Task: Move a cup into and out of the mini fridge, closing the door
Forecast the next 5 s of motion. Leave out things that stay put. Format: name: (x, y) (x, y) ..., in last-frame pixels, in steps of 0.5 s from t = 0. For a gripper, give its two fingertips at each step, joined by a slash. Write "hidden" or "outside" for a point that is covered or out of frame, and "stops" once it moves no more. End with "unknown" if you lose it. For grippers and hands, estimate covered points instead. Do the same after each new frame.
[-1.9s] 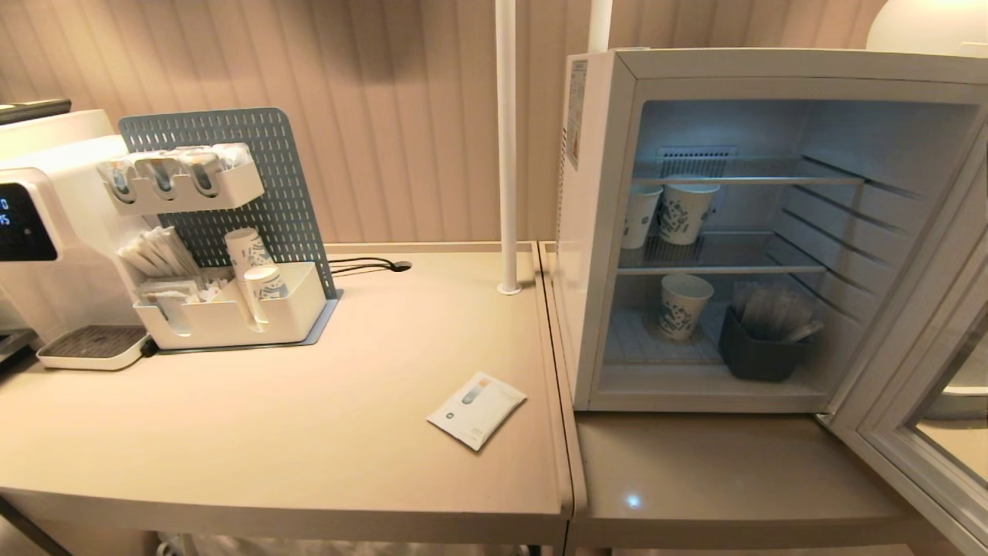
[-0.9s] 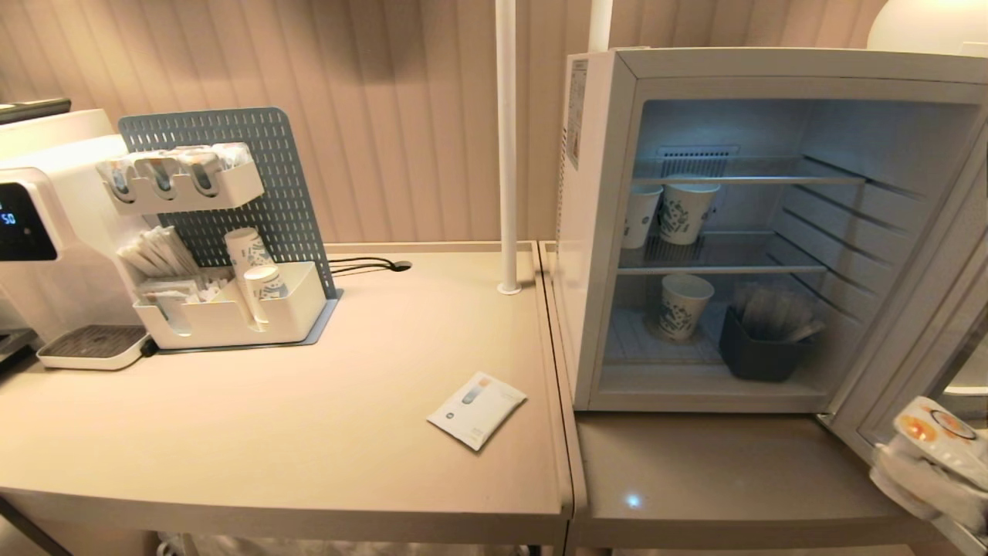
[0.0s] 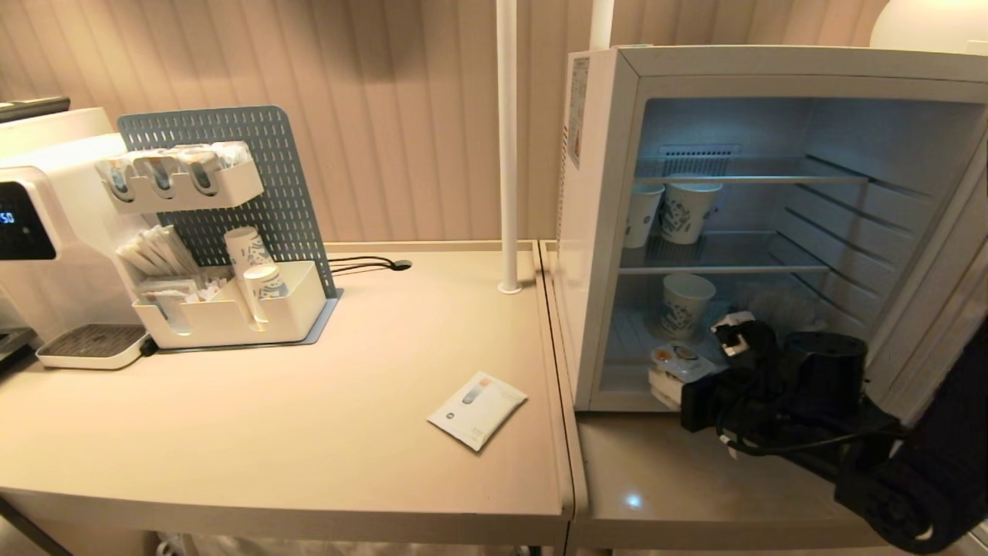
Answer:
small yogurt cup with orange-printed lid: (681, 377) (653, 364) (643, 357) stops
robot's right gripper: (652, 378)/(671, 372) (627, 369)/(645, 364) (619, 372)/(636, 367) (615, 376)/(643, 370) (620, 380)/(661, 370) (642, 382)/(695, 368) (730, 376)/(767, 367) outside outside stops

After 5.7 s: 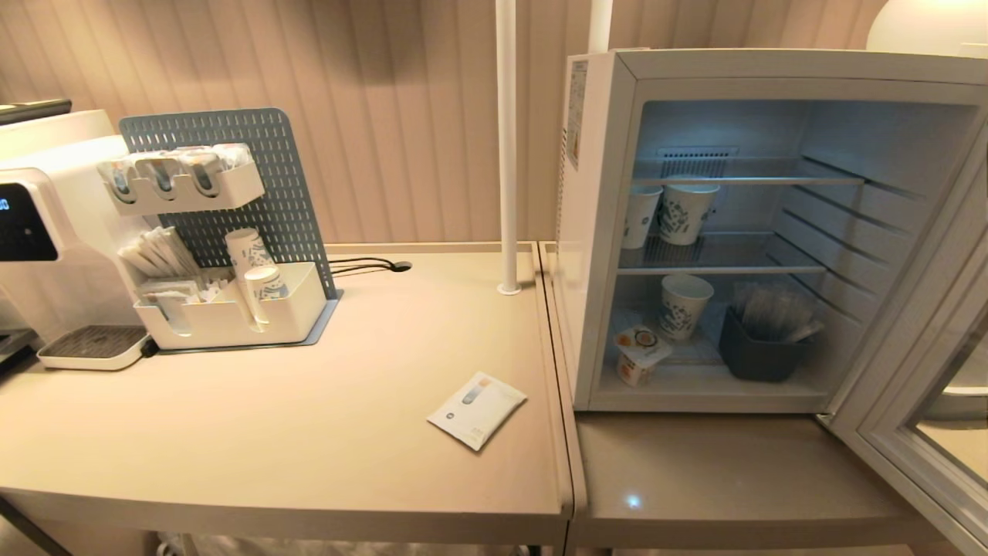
small yogurt cup with orange-printed lid: (641, 355) (641, 355) (635, 345) (619, 318) (609, 298) (606, 292) (596, 283) (559, 281) (508, 282) (475, 283) (453, 284)
mini fridge door with glass window: (945, 368) (945, 368) (941, 345) (930, 300) (921, 277) (915, 271) (901, 266) (872, 264) (825, 266) (787, 268) (758, 268)

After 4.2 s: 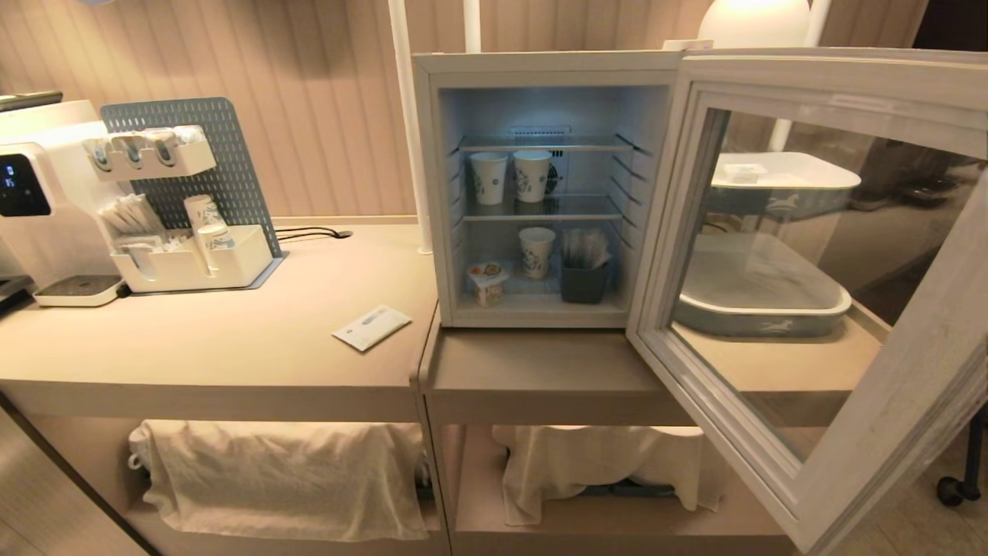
small yogurt cup with orange-printed lid: (488, 283) (466, 284) (444, 285) (429, 286) stops
mini fridge door with glass window: (804, 267) (775, 268) (746, 268) (727, 269) (727, 269) (727, 269) (727, 269) (708, 272) (616, 277) (541, 253) (479, 218)
robot's right gripper: outside outside outside outside outside (978, 344)/(978, 345) (874, 301)/(875, 302) (754, 299)/(755, 299) (649, 242)/(649, 242) (522, 229)/(523, 229) (450, 241)/(452, 241)

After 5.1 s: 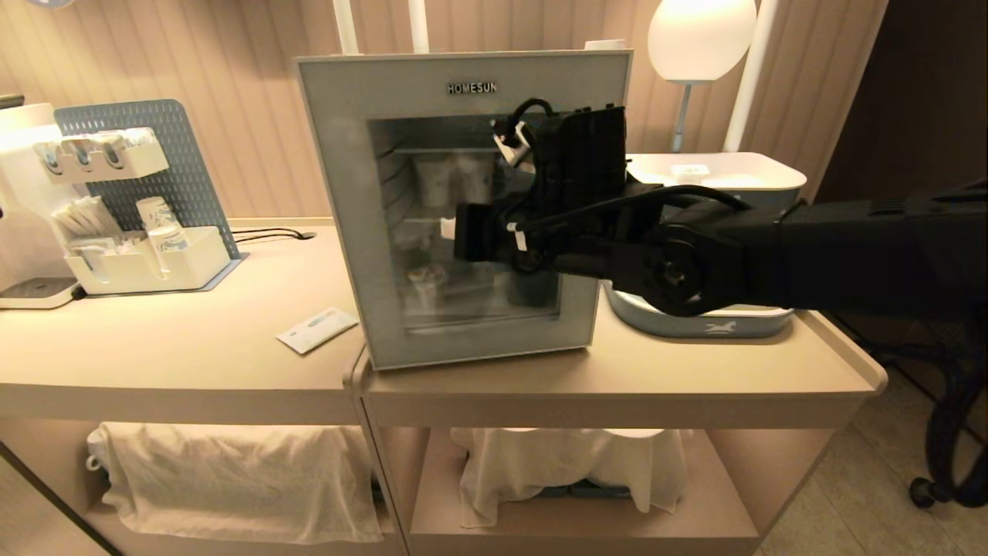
small yogurt cup with orange-printed lid: (429, 286) (429, 286) (429, 286) (429, 286) (429, 286) (429, 286) (429, 286) (429, 286) (429, 286) (437, 287) (449, 294)
mini fridge door with glass window: (471, 213) (476, 205) (476, 205) (476, 205) (476, 205) (476, 205) (476, 205) (476, 205) (476, 205) (486, 206) (505, 211)
robot's right gripper: (447, 232)/(448, 232) (464, 254)/(466, 254) (523, 215)/(525, 215) (893, 78)/(897, 78) outside stops

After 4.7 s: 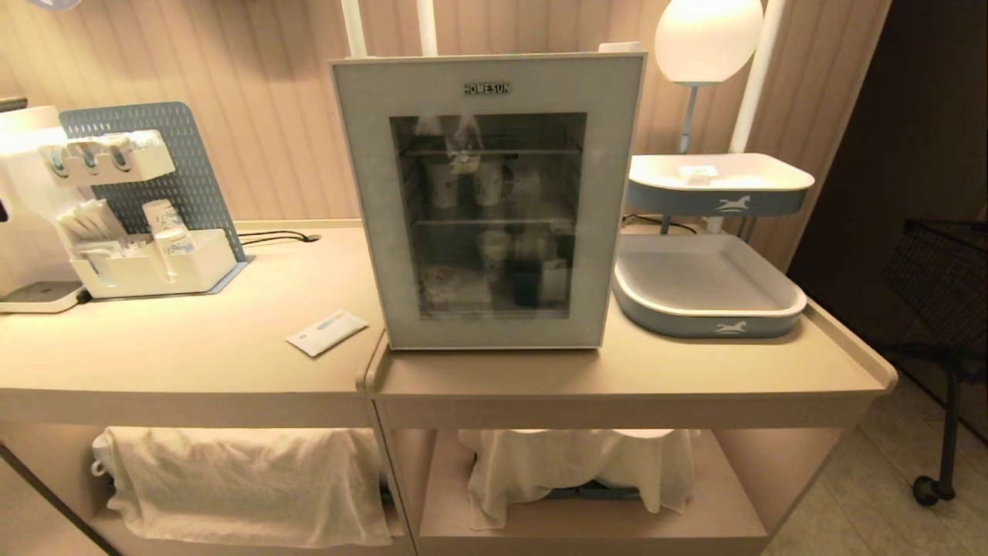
small yogurt cup with orange-printed lid: (440, 287) (453, 297) (466, 307) stops
mini fridge door with glass window: (491, 207) (512, 213) (532, 219) (540, 221) stops
robot's left gripper: outside outside outside outside outside outside/(32, 241) (271, 220)/(299, 206) (340, 229)/(360, 238) (386, 255)/(416, 253) (388, 258)/(415, 253) (381, 257)/(397, 255)

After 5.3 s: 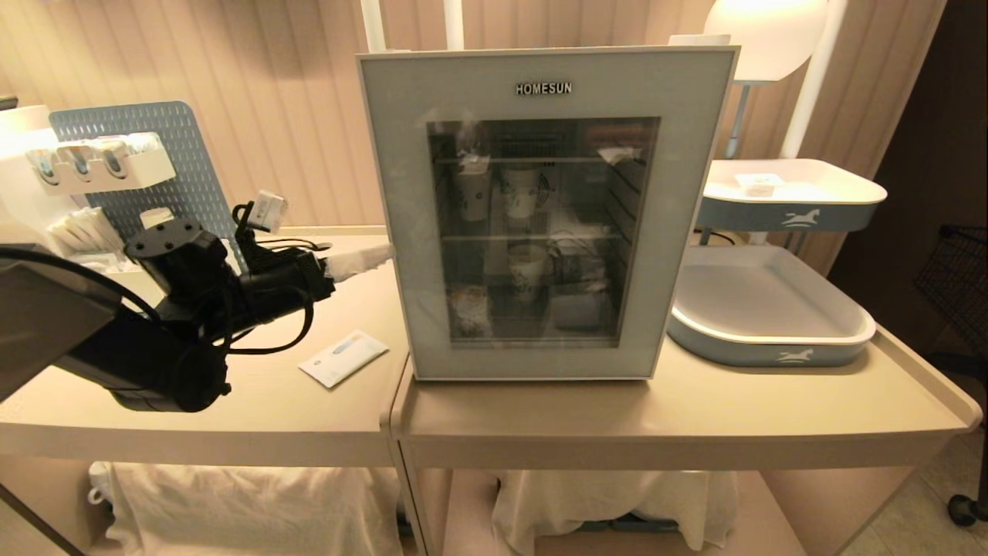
robot's left gripper: (384, 253)/(395, 249) (400, 268)/(411, 265) (407, 270)/(416, 262) (409, 273)/(406, 273) (402, 278)/(395, 291) (369, 263)/(360, 274) (353, 252)/(343, 252) (357, 254)/(350, 251) (362, 257)/(351, 247) (365, 253)/(361, 247) (346, 241)/(346, 241)

